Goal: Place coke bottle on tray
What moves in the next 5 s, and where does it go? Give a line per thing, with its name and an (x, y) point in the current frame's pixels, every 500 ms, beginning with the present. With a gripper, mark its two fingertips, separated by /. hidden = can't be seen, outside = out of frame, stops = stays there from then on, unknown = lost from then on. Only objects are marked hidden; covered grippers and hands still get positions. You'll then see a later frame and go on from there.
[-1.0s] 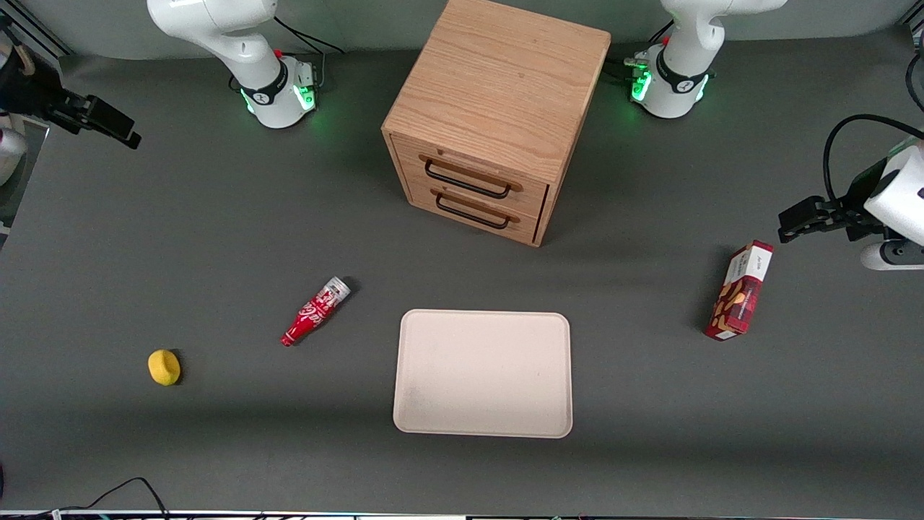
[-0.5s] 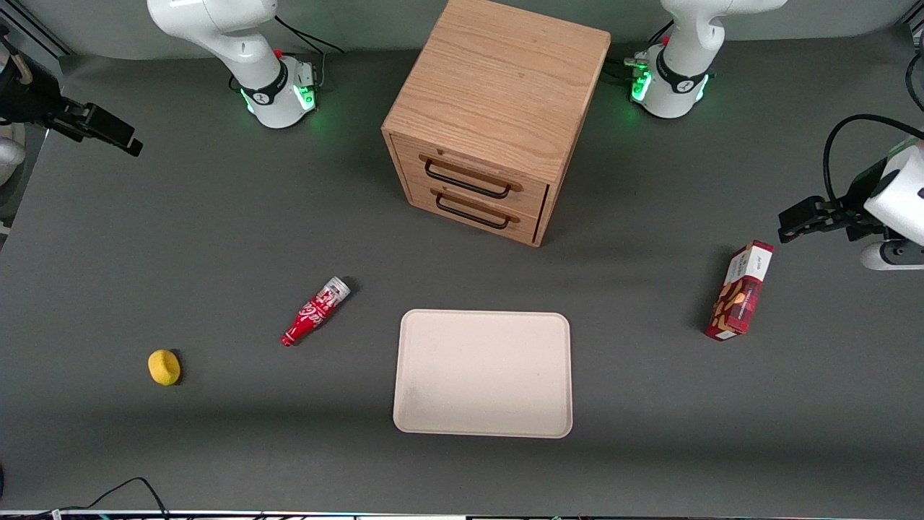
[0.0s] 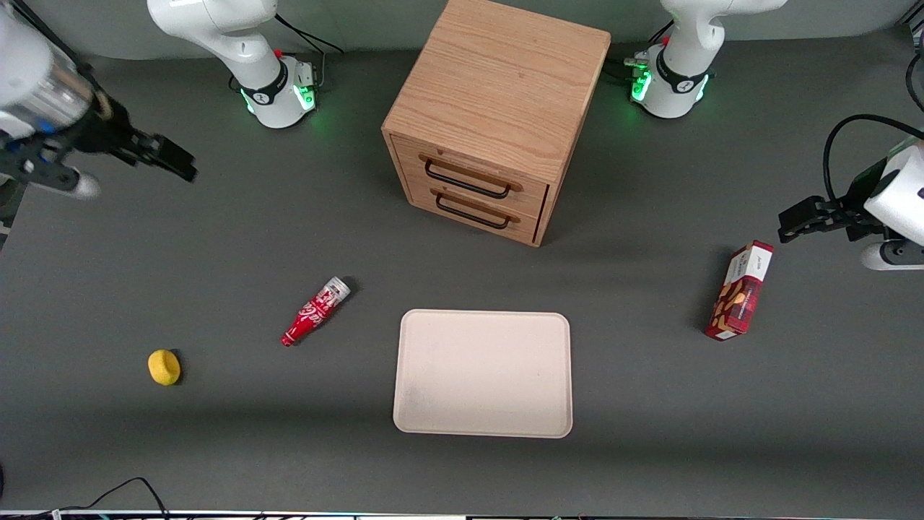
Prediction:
red coke bottle: (316, 311) (316, 311) (316, 311) (316, 311) (316, 311) (315, 312) (267, 297) (310, 299) (391, 349) (412, 366) (416, 367)
gripper: (139, 161)/(191, 175) (257, 273)/(293, 301) (307, 295)/(334, 324) (314, 292)/(338, 320) (319, 295)/(338, 318) (319, 302)/(333, 316) (267, 285)/(288, 298) (303, 286)/(331, 288) (394, 340)/(417, 339) (408, 358)/(430, 357) (413, 358)/(433, 358)

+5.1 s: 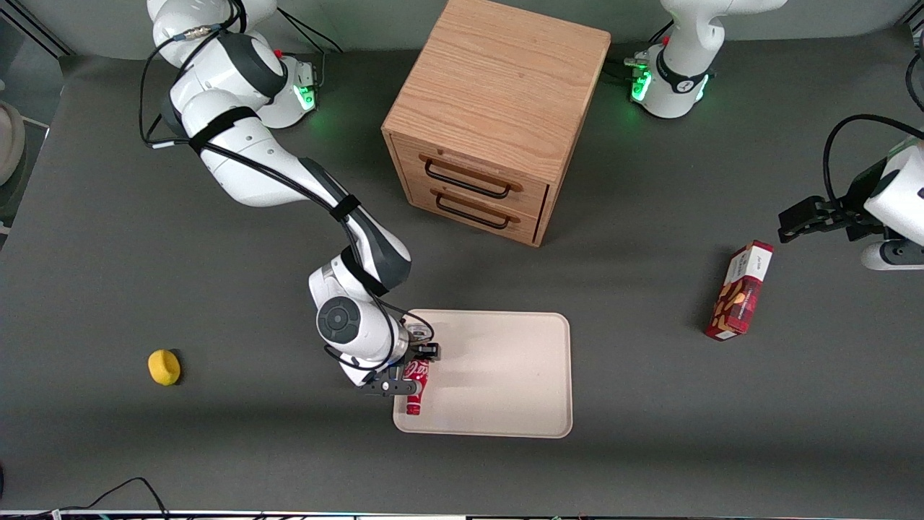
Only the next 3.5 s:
gripper: (413, 359)/(434, 359) (404, 361)/(442, 359) (404, 361)/(442, 360) (405, 362)/(442, 360) (385, 366)/(429, 364) (272, 301)/(328, 304) (163, 191)/(224, 204) (126, 153)/(176, 171)

